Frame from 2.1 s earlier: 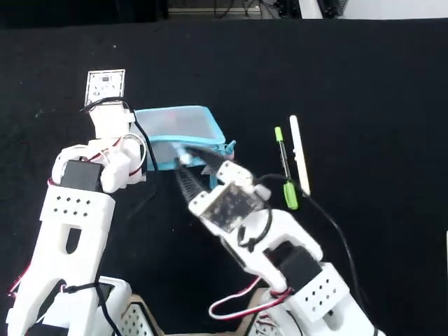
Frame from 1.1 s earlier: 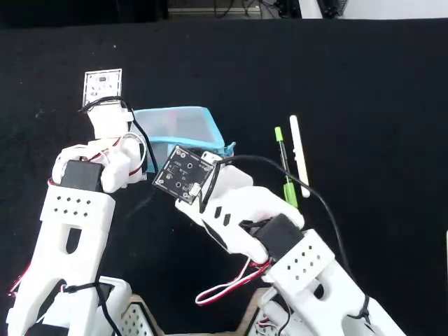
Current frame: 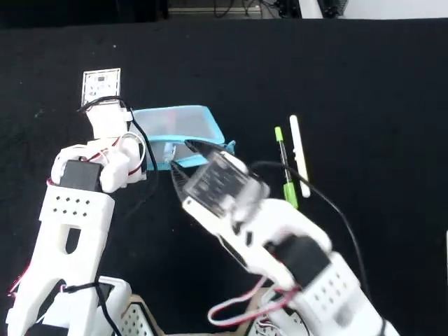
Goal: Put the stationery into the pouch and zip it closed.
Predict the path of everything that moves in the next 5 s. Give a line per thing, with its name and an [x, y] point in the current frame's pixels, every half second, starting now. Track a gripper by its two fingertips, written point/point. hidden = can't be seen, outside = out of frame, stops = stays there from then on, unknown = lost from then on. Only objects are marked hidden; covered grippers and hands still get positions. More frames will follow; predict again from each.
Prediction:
blue mesh zipper pouch: [178, 138] [178, 138] [178, 138] [178, 138] [178, 137] [178, 137] [182, 145] [188, 156] [192, 167] [194, 171] [193, 173]
light blue pen: [171, 144] [170, 144] [170, 144] [169, 144] [165, 141] [164, 142] [169, 148] [176, 158] [181, 171] [180, 176] [179, 178]
left gripper: [132, 148]/[136, 146] [132, 148]/[136, 146] [132, 148]/[136, 146] [132, 148]/[136, 146] [132, 148]/[136, 146] [133, 148]/[137, 147] [136, 154]/[140, 152] [142, 162]/[146, 161] [144, 171]/[149, 170] stops
right gripper: [171, 162]/[185, 141] [164, 177]/[174, 155] [160, 173]/[172, 150] [158, 171]/[169, 148] [157, 173]/[163, 152] [158, 173]/[168, 149] [160, 176]/[174, 152] [163, 180]/[178, 162] [164, 196]/[176, 177] [162, 212]/[172, 188] [159, 214]/[166, 189]

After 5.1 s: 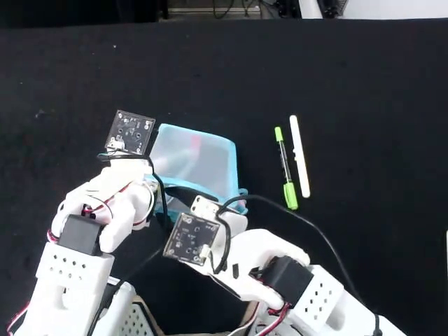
blue mesh zipper pouch: [193, 174] [193, 176] [191, 174] [178, 166] [167, 160] stops
light blue pen: [178, 178] [178, 181] [186, 180] [197, 175] hidden hidden hidden hidden hidden hidden hidden
left gripper: [143, 172]/[148, 171] [143, 172]/[148, 171] [141, 171]/[145, 170] [126, 166]/[131, 164] [115, 161]/[120, 159] stops
right gripper: [158, 214]/[165, 189] [156, 221]/[159, 203] [164, 218]/[166, 210] [176, 200]/[179, 193] [174, 185]/[177, 181] [213, 157]/[217, 154] [267, 123]/[273, 122] [270, 133]/[284, 131] [271, 135]/[286, 133] [273, 135]/[285, 133] [273, 139]/[282, 137]

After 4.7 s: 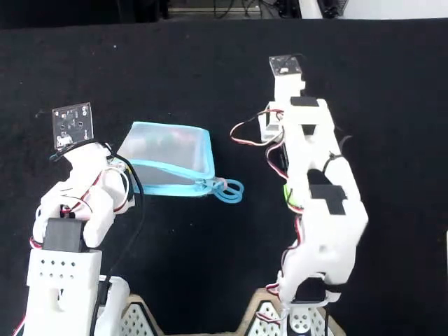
green and black marker: [286, 168] [282, 174] [270, 191] [267, 199] [267, 203] [269, 202] [270, 193] [254, 183] [228, 174] [201, 165] [201, 166]
right gripper: [274, 135]/[283, 134] [271, 141]/[281, 139] [256, 158]/[265, 155] [251, 167]/[261, 163] [253, 172]/[262, 168] [254, 170]/[263, 167] [262, 156]/[272, 153] [255, 155]/[265, 150] [235, 164]/[246, 156] [211, 168]/[220, 158] [215, 169]/[225, 159]

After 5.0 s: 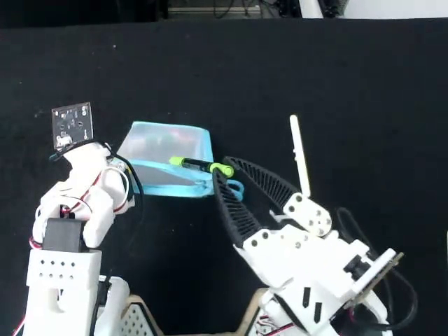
green and black marker: [201, 166] [204, 169] [199, 184] [180, 176] hidden hidden hidden hidden hidden hidden hidden
right gripper: [215, 169]/[225, 159] [218, 173]/[227, 162] [214, 190]/[224, 179] [181, 183]/[189, 174] [171, 180]/[179, 169] [162, 176]/[169, 165] [160, 176]/[178, 152] [246, 137]/[270, 121] [295, 118]/[326, 116] [293, 125]/[322, 126] [290, 129]/[309, 128]

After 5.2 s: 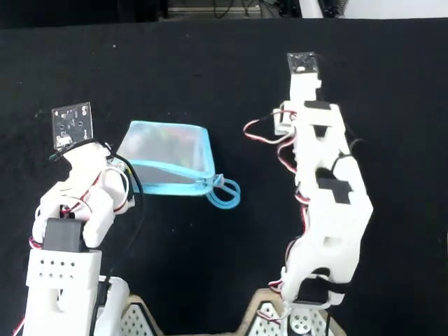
white pen: [300, 156] [296, 167] [279, 183] [284, 188] [283, 189] [286, 184] hidden hidden [224, 180] [204, 177] [179, 174]
right gripper: [289, 129]/[301, 127] [282, 140]/[292, 137] [258, 160]/[268, 155] [262, 166]/[272, 160] [262, 166]/[271, 160] [266, 162]/[276, 157] [265, 161]/[275, 154] [249, 168]/[260, 157] [227, 177]/[239, 165] [200, 179]/[212, 166] [172, 178]/[182, 165]

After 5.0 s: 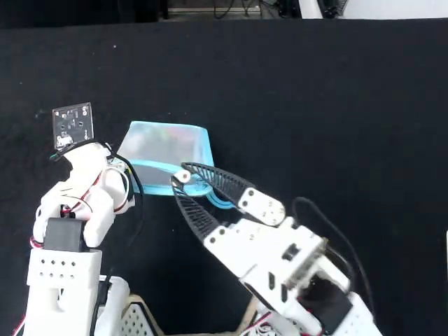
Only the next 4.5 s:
blue mesh zipper pouch: [166, 158] [166, 159] [166, 159] [160, 156] [145, 152] stops
white pen: [179, 174] [167, 176] [165, 167] [168, 153] hidden hidden hidden hidden hidden hidden
left gripper: [115, 162]/[120, 160] [115, 162]/[120, 160] [115, 162]/[120, 160] [110, 160]/[114, 158] [95, 157]/[99, 155] stops
right gripper: [172, 178]/[182, 165] [164, 188]/[171, 177] [174, 188]/[186, 168] [188, 186]/[208, 156] [183, 194]/[203, 169] [185, 191]/[205, 167] [188, 185]/[208, 161] [194, 178]/[215, 155] [188, 178]/[208, 155] [183, 178]/[199, 154]

